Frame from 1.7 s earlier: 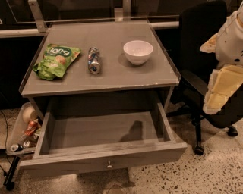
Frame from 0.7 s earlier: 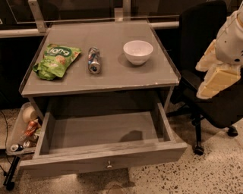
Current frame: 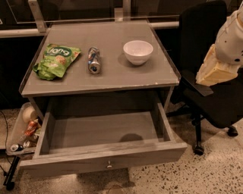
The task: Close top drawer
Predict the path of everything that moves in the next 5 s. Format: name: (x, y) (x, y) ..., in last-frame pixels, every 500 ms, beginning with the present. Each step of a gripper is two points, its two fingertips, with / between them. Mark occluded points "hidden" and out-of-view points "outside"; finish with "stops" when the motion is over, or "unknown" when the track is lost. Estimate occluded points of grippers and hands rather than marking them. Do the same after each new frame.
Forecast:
gray wooden top drawer: (105, 131) (105, 131) (105, 131) (105, 131) (105, 131) (105, 131) (105, 131) (105, 131) (105, 131) (105, 129) (105, 123)
robot gripper with yellow fingers: (197, 83)/(197, 81) (199, 91)/(199, 88) (195, 118)/(194, 115) (189, 145)/(188, 141) (189, 149)/(189, 146) (179, 157)/(179, 154) (170, 164)/(169, 161) (162, 169)/(162, 166) (158, 169)/(158, 166) (157, 163)/(157, 160) (155, 155)/(155, 152)

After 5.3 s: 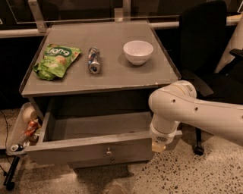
gray wooden top drawer: (104, 120) (104, 119) (104, 118) (104, 116) (104, 108) (104, 108) (104, 108) (104, 108) (104, 108) (104, 105) (104, 105)
robot gripper with yellow fingers: (154, 149)/(154, 146) (154, 149)/(154, 145) (155, 156)/(154, 144) (155, 164)/(154, 139) (155, 169)/(154, 130) (155, 162)/(154, 137) (154, 150)/(154, 145) (149, 143)/(149, 141) (144, 136)/(144, 133) (142, 133)/(142, 130) (141, 135)/(141, 129)

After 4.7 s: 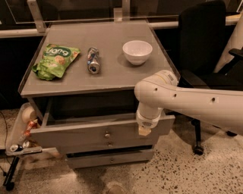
gray wooden top drawer: (104, 105) (104, 105) (104, 104) (104, 99) (104, 95) stops
robot gripper with yellow fingers: (141, 132)/(141, 130) (142, 137)/(142, 129) (142, 141)/(142, 128) (142, 149)/(142, 120) (142, 151)/(142, 116) (142, 145)/(142, 121) (142, 134)/(142, 130) (140, 129)/(140, 126) (139, 125)/(139, 122) (138, 122)/(138, 119) (138, 120)/(138, 118)

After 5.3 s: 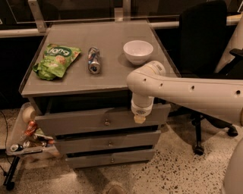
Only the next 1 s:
robot gripper with yellow fingers: (137, 120)/(137, 118) (137, 126)/(137, 115) (137, 140)/(137, 107)

